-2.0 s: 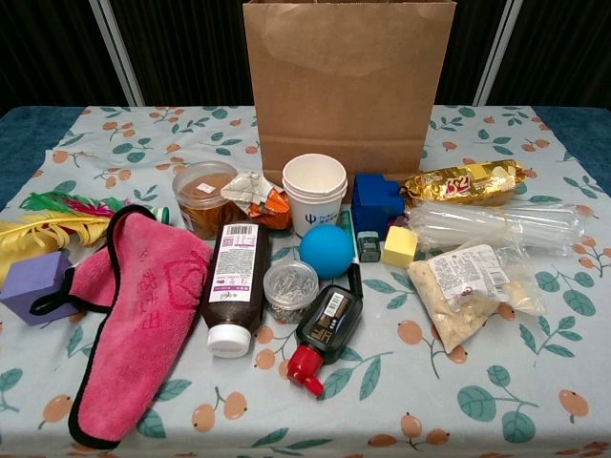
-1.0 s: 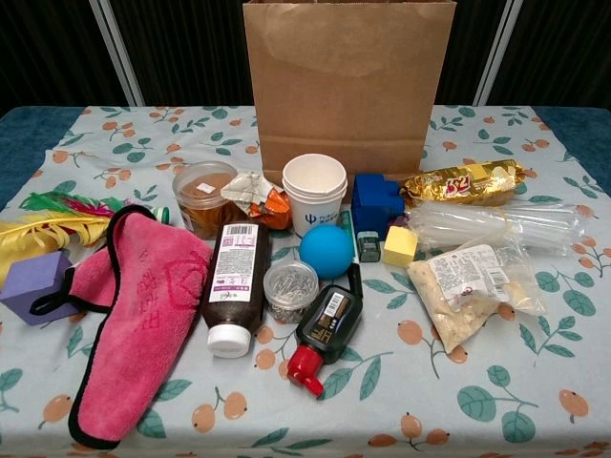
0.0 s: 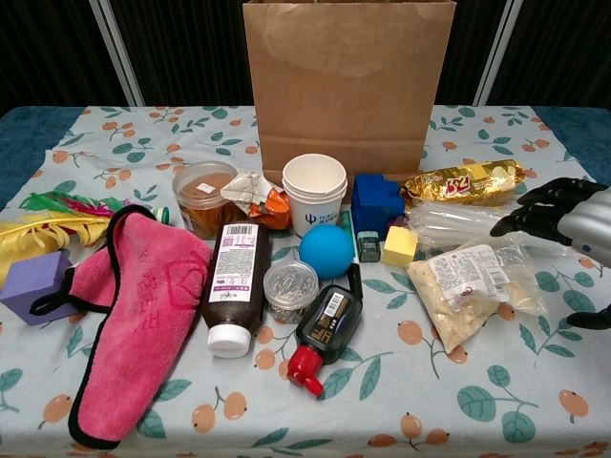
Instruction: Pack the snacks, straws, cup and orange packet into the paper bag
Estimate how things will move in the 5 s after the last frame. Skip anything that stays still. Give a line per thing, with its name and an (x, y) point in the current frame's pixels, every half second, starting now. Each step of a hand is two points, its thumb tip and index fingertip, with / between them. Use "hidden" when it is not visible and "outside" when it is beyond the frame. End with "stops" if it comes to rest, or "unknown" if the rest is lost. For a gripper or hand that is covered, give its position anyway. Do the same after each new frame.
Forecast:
clear bag of oat snack: (472, 288) (470, 288) (483, 287) (514, 97) hidden hidden hidden hidden hidden hidden hidden
five-fingered robot hand: (567, 320)/(491, 234) (530, 323)/(456, 243) (521, 305)/(473, 249) outside outside outside outside outside outside (559, 134)/(547, 65) (496, 171)/(472, 127)

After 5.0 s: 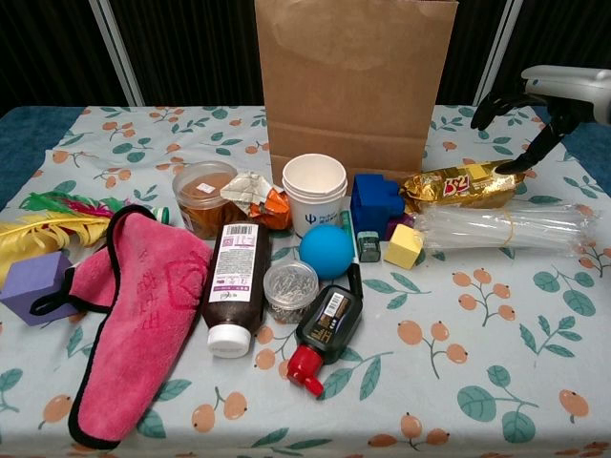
gold snack packet: (464, 185) (463, 185) (460, 180) (453, 166) (539, 6) hidden hidden hidden hidden hidden hidden
five-fingered robot hand: (496, 171)/(472, 127) (481, 193)/(454, 152) (474, 200)/(450, 161) (468, 180)/(453, 144) (539, 19)/(511, 0) outside outside outside outside outside (569, 164)/(544, 83)

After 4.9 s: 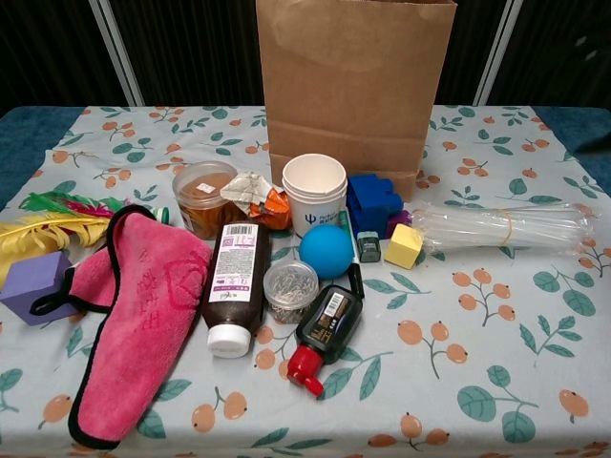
pack of clear straws: (501, 227) (501, 227) (501, 228) (518, 178) hidden hidden hidden (406, 1) stops
five-fingered robot hand: (575, 151)/(552, 69) (533, 246)/(491, 179) (505, 250)/(477, 207) (511, 198)/(494, 153) outside outside outside outside outside outside (396, 200)/(338, 115)

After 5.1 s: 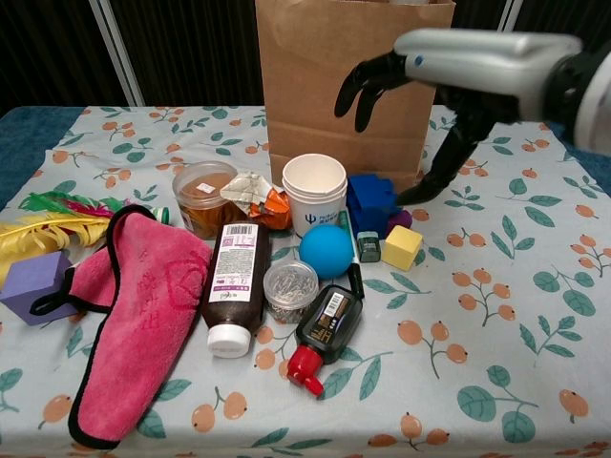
white paper cup: (314, 195) (314, 195) (314, 195) (308, 183) (240, 90) hidden hidden hidden hidden hidden hidden
five-fingered robot hand: (396, 200)/(338, 115) (311, 212)/(279, 134) (313, 213)/(282, 137) (307, 198)/(276, 125) (242, 92)/(214, 46) outside outside outside outside outside (391, 127)/(302, 0)

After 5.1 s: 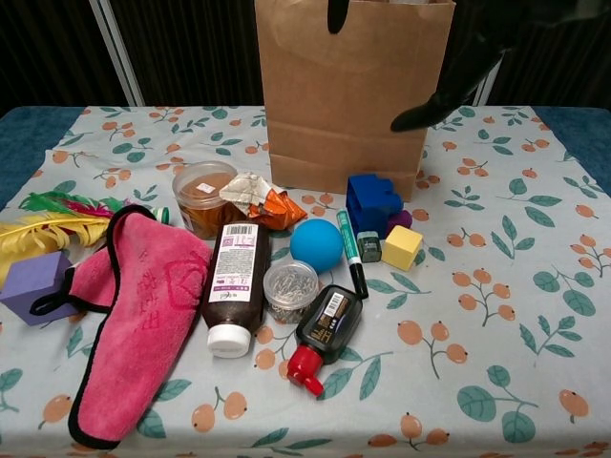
pack of clear straws: (409, 2) (409, 2) (409, 2) (409, 2) (409, 2) (409, 2) (409, 2) (409, 2) (409, 2) (409, 2) (394, 5)
orange and white packet: (261, 202) (261, 202) (261, 202) (261, 202) (262, 203) (241, 161) (220, 118) hidden hidden hidden hidden
five-fingered robot hand: (391, 127)/(302, 0) (296, 186)/(246, 91) (263, 214)/(232, 131) (262, 225)/(235, 149) (260, 221)/(239, 166) (236, 175)/(221, 124) (214, 131)/(201, 72) outside outside outside outside

